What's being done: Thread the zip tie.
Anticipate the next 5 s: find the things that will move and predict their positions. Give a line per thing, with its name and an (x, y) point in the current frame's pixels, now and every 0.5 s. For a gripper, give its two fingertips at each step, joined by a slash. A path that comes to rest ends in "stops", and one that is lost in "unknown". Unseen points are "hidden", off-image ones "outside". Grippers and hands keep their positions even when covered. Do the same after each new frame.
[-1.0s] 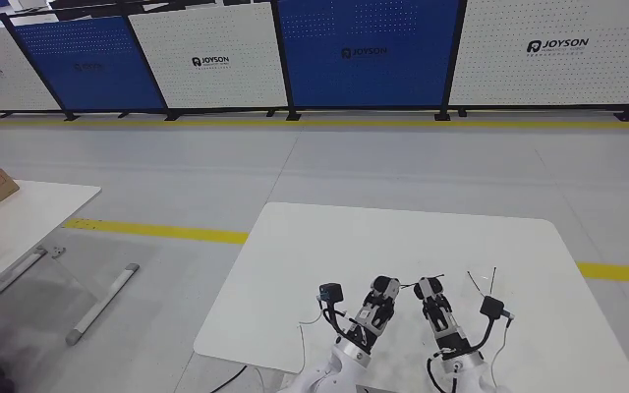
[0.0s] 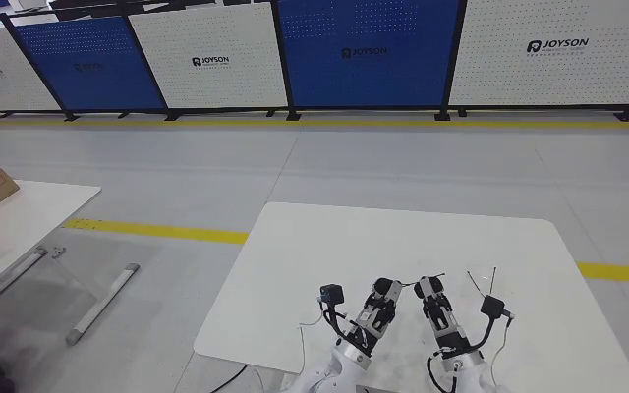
black zip tie: (391, 285) (387, 280) (384, 276) (380, 272) (377, 269) (378, 269) (383, 270) (385, 271) (386, 273) stops
black zip tie: (423, 281) (418, 277) (414, 273) (411, 270) (406, 265) (406, 264) (411, 266) (414, 268) (416, 270) stops
robot's left gripper: (392, 280)/(400, 281) (394, 279)/(395, 279) (387, 270)/(387, 270) (385, 267)/(385, 267) (381, 263)/(381, 263) (380, 263)/(380, 262) (385, 264)/(385, 264) (387, 265)/(387, 265) (389, 267)/(389, 267) (390, 270)/(391, 269) (393, 272)/(393, 272)
robot's right gripper: (421, 276)/(421, 276) (421, 276)/(421, 277) (421, 278)/(429, 283) (423, 284)/(435, 291) (408, 288)/(441, 293) (395, 292)/(428, 293) (395, 289)/(434, 286) (393, 283)/(428, 281) (395, 279)/(414, 276) stops

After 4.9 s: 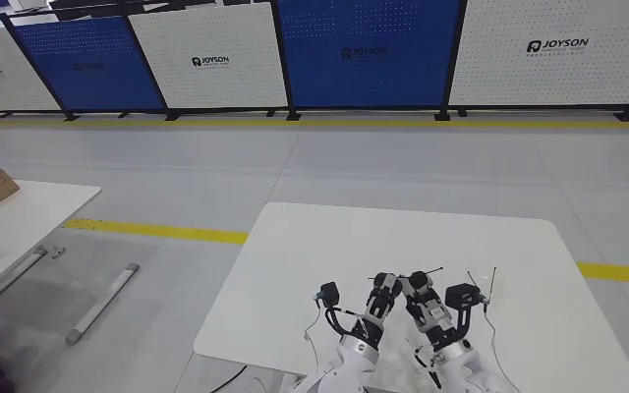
black zip tie: (389, 277) (389, 277) (387, 276) (388, 276) (389, 277) (390, 277) (391, 278) (392, 277) (391, 275) (380, 271) (365, 263)
black zip tie: (420, 274) (409, 276) (418, 273) (418, 274) (417, 275) (414, 275) (410, 276) (402, 276) (393, 276) (381, 271) (369, 262)
robot's left gripper: (392, 272)/(392, 272) (392, 272)/(392, 272) (390, 271)/(390, 270) (391, 270)/(391, 270) (392, 272)/(392, 271) (392, 272)/(392, 272) (395, 272)/(395, 272) (399, 271)/(399, 271) (396, 269)/(396, 268) (389, 265)/(389, 265) (353, 252)/(353, 252)
robot's right gripper: (397, 276)/(413, 274) (403, 274)/(404, 274) (394, 277)/(406, 275) (395, 277)/(407, 275) (398, 276)/(406, 274) (401, 275)/(403, 275) (400, 276)/(400, 276) (399, 277)/(399, 277) (399, 277)/(399, 277) (401, 277)/(406, 276) (465, 286)/(493, 284)

